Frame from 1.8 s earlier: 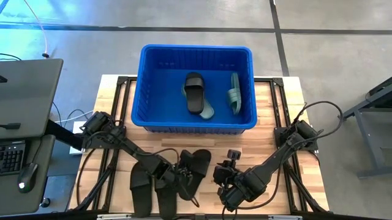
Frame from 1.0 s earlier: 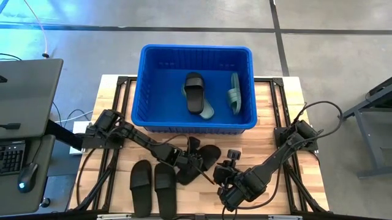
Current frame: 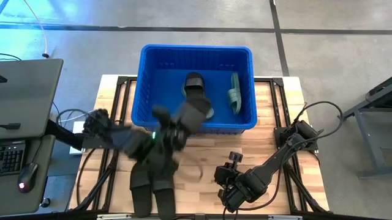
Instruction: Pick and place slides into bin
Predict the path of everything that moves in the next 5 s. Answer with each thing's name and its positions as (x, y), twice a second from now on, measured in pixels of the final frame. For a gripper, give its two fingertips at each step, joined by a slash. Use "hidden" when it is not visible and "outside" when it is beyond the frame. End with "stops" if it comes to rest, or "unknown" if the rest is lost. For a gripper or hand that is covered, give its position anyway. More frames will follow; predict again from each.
black slide sandal: (189, 122) (168, 98) (160, 92) (159, 94) stops
black slide sandal: (164, 191) (164, 191) (164, 191) (164, 191) (164, 191) (164, 191) (164, 191) (164, 190) (165, 185) (169, 177) (188, 177)
left gripper: (187, 119)/(189, 122) (172, 95)/(173, 98) (165, 87)/(166, 92) (165, 83)/(166, 94) (169, 82)/(170, 95) (176, 93)/(176, 106) (181, 103)/(178, 116) stops
right gripper: (217, 166)/(216, 177) (217, 165)/(216, 176) (218, 165)/(216, 176) (220, 167)/(218, 178) (219, 165)/(216, 176) (200, 173)/(200, 181) (175, 177)/(176, 185) (164, 178)/(166, 188) (165, 178)/(166, 182) (167, 173)/(169, 177) (185, 173)/(184, 177)

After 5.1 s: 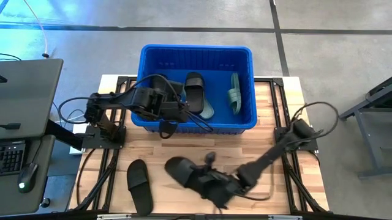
black slide sandal: (192, 177) (217, 122) (219, 98) (213, 101) (208, 105) stops
left gripper: (179, 101)/(177, 114) (183, 100)/(181, 112) (186, 100)/(184, 112) (186, 100)/(184, 112) (184, 101)/(182, 114) (180, 120)/(175, 132) (153, 183)/(143, 191) (149, 185)/(138, 192) (147, 184)/(136, 191) (143, 180)/(134, 188) (140, 180)/(134, 186)
right gripper: (189, 173)/(188, 177) (216, 119)/(213, 122) (214, 95)/(214, 99) (209, 97)/(208, 101) (206, 95)/(205, 106) (203, 100)/(202, 111) (216, 136)/(217, 148) (219, 141)/(216, 149) (213, 141)/(210, 148) (208, 139)/(208, 149) (208, 137)/(207, 147)

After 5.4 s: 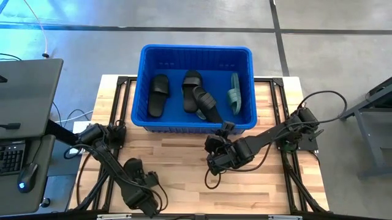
black slide sandal: (137, 185) (132, 178) (139, 186) (172, 149) (178, 114) (169, 95) (168, 97) (167, 98) stops
left gripper: (138, 180)/(135, 183) (133, 174)/(130, 177) (140, 182)/(137, 185) (172, 146)/(173, 149) (178, 111)/(179, 114) (171, 90)/(172, 94) (170, 91)/(171, 95) (173, 91)/(174, 97) (180, 90)/(182, 98) (187, 89)/(190, 100) (192, 85)/(196, 97)
right gripper: (208, 136)/(206, 147) (208, 136)/(206, 147) (208, 136)/(206, 147) (213, 147)/(211, 157) (217, 155)/(215, 163) (218, 159)/(216, 167) stops

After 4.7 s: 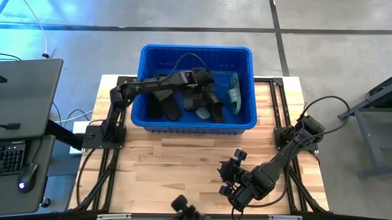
left gripper: (190, 89)/(194, 100) (191, 85)/(196, 97) (185, 88)/(188, 100) (175, 95)/(173, 106) (152, 103)/(151, 110) (135, 112)/(134, 115) (140, 121)/(138, 124) (148, 127)/(146, 130) (146, 140)/(144, 143) (148, 146)/(147, 148) (147, 148)/(145, 150)
right gripper: (219, 161)/(217, 169) (220, 162)/(218, 170) (222, 163)/(221, 172) (224, 150)/(224, 159) (235, 144)/(236, 152) (244, 139)/(246, 146) stops

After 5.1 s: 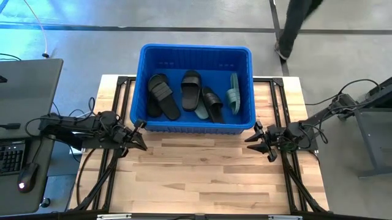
left gripper: (147, 149)/(145, 151) (144, 152)/(142, 153) (136, 163)/(134, 164) (146, 157)/(145, 159) (149, 154)/(147, 156) stops

